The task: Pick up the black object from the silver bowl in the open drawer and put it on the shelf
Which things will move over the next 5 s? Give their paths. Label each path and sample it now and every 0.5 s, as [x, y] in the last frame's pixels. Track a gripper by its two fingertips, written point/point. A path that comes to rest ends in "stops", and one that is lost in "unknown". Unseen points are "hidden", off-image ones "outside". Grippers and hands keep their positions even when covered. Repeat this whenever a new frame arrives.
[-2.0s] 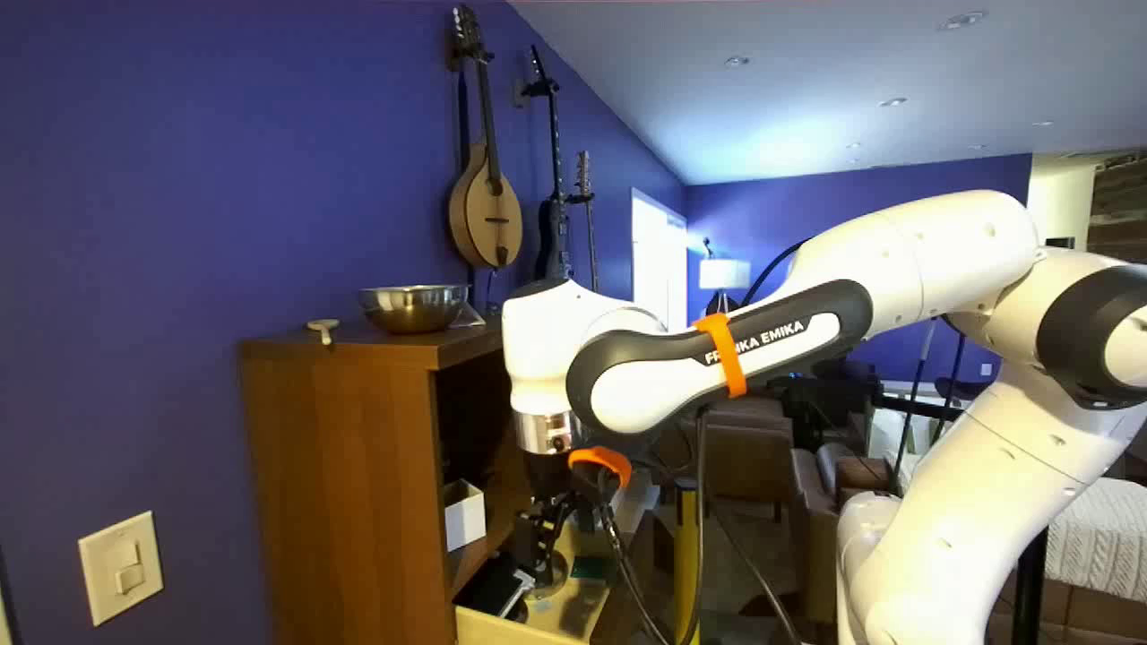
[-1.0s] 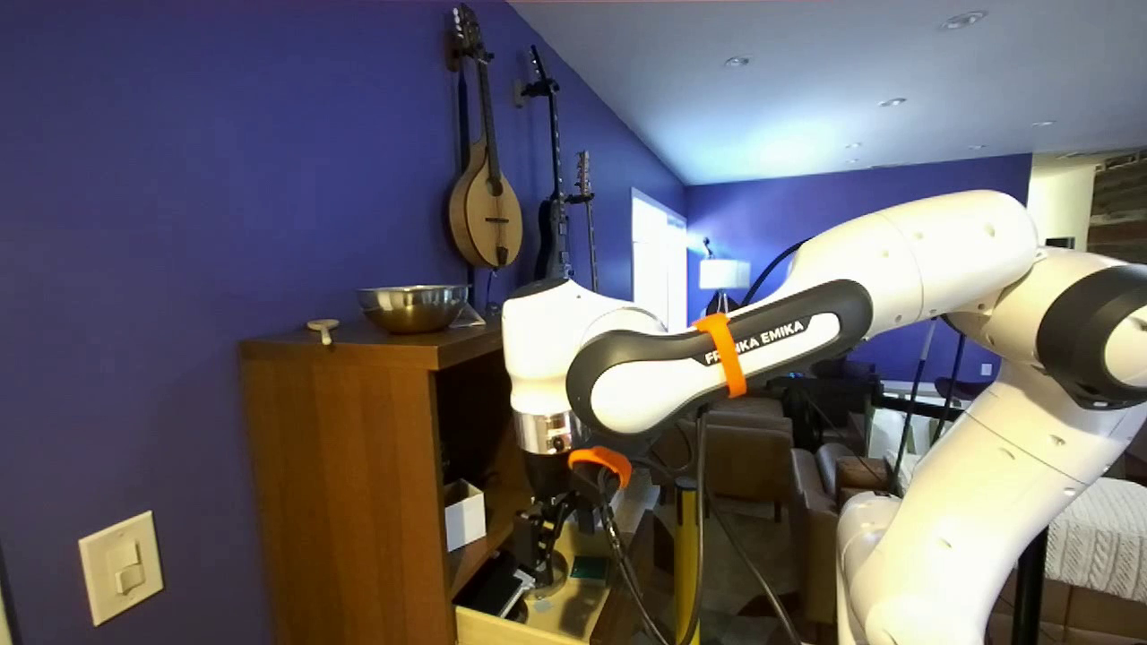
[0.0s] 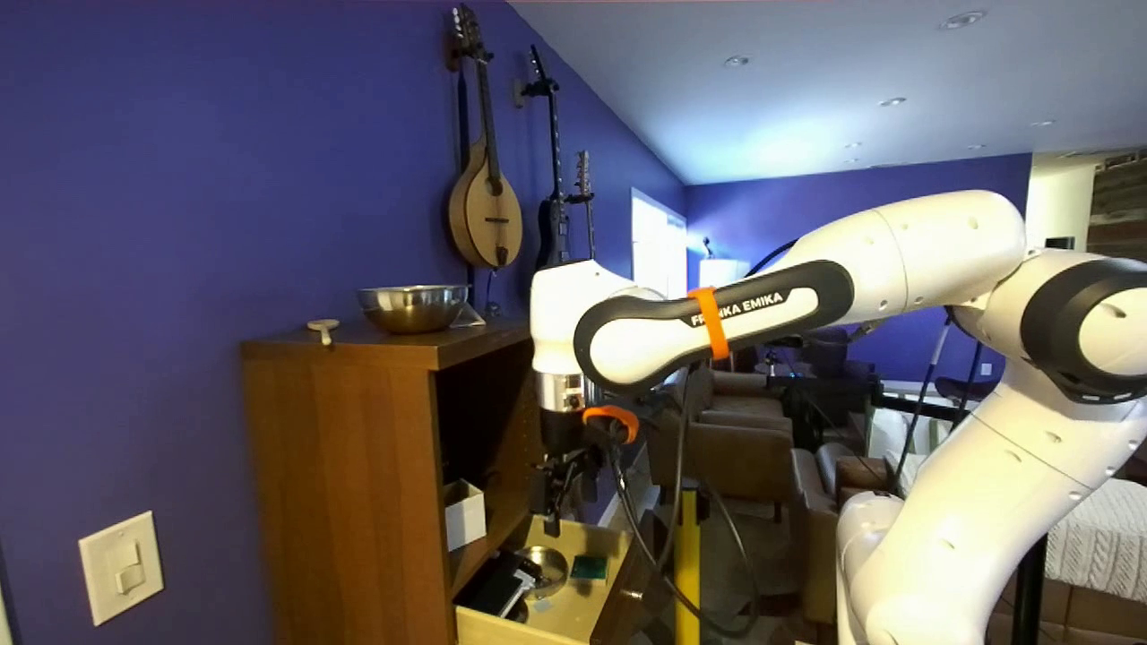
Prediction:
gripper: [587, 497]/[552, 528] [616, 470]/[584, 482] [615, 471]/[584, 483] [605, 469]/[573, 478] [592, 509]/[561, 502] [593, 532]/[562, 526] [569, 536]/[538, 544] [563, 550]/[539, 562] [559, 560]/[540, 572] [554, 571]/[540, 581] [546, 573]/[545, 574]

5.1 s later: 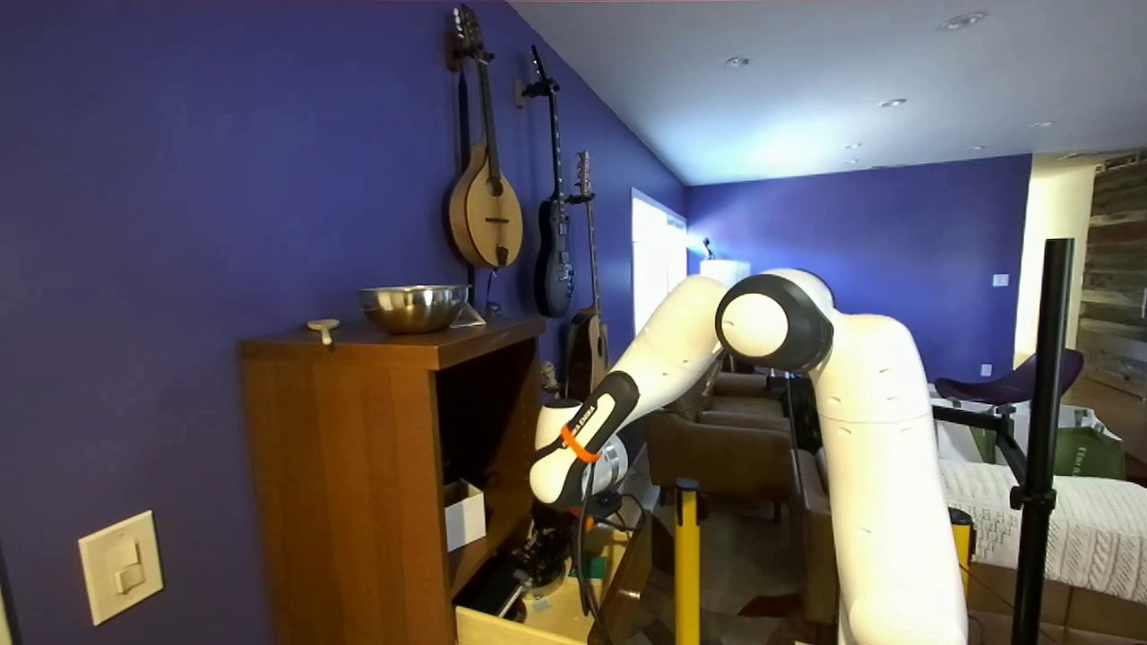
small black object: [527, 568] [534, 565] [543, 554] [553, 542] [557, 527] [527, 487] [509, 477] [512, 477] [513, 484] [504, 487] [496, 487]
gripper: [546, 574]/[545, 575] [552, 566]/[551, 567] [562, 549]/[561, 549] [572, 536]/[572, 537] [555, 507]/[555, 507] [523, 461]/[522, 461] [508, 447]/[507, 447] [510, 451]/[509, 451] [513, 466]/[512, 466] [509, 482]/[502, 482] [515, 496]/[490, 497]

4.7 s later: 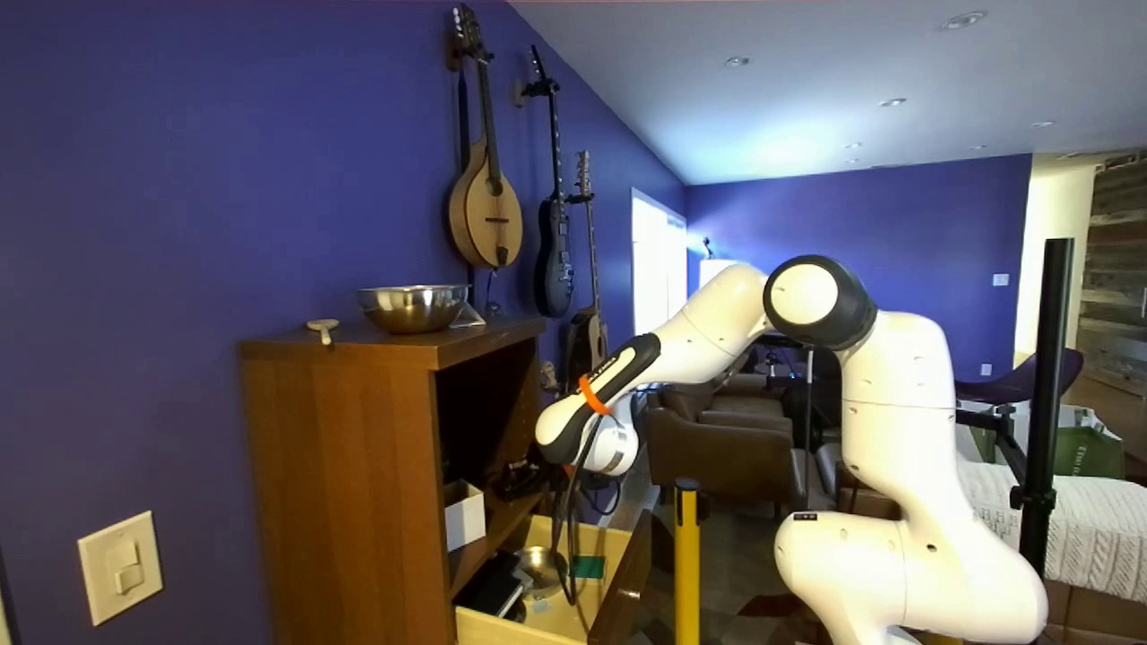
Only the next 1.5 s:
gripper: [516, 492]/[504, 493] [509, 499]/[479, 501] [536, 502]/[500, 497] [563, 539]/[529, 542]

